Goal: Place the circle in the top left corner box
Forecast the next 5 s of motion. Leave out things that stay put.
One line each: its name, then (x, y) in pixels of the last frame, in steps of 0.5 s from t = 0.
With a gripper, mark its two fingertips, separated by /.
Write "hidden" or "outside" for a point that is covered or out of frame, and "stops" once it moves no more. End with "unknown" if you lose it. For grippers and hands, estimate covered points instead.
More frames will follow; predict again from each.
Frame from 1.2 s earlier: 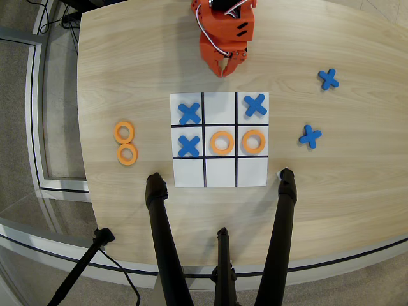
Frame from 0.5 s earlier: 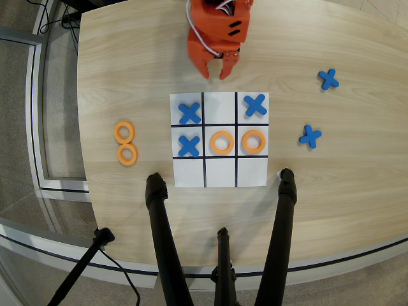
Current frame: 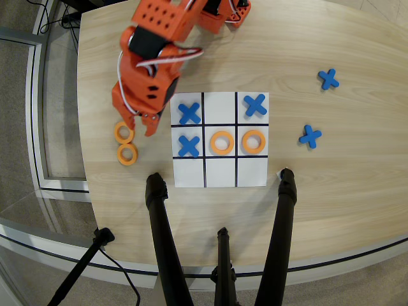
orange ring: (124, 133) (124, 133) (124, 132) (123, 125) (124, 107) (125, 89) (168, 116) (211, 143) (244, 168) (248, 172) (249, 171)
gripper: (137, 129)/(147, 134) (126, 129)/(135, 133) (127, 132)/(135, 136) (127, 120)/(136, 124) (132, 95)/(139, 100) (142, 84)/(144, 85) (154, 120)/(157, 122) (244, 150)/(247, 150) (252, 170)/(255, 170) (255, 174)/(257, 174) (261, 174)/(263, 174)

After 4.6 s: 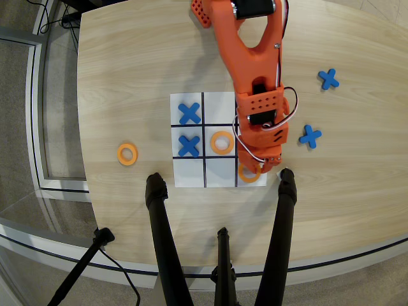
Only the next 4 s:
gripper: (257, 173)/(260, 173) (259, 174)/(262, 174) (256, 179)/(266, 180) (231, 135)/(243, 135) (219, 84)/(226, 84) (163, 44)/(168, 50) (159, 7)/(157, 13) stops

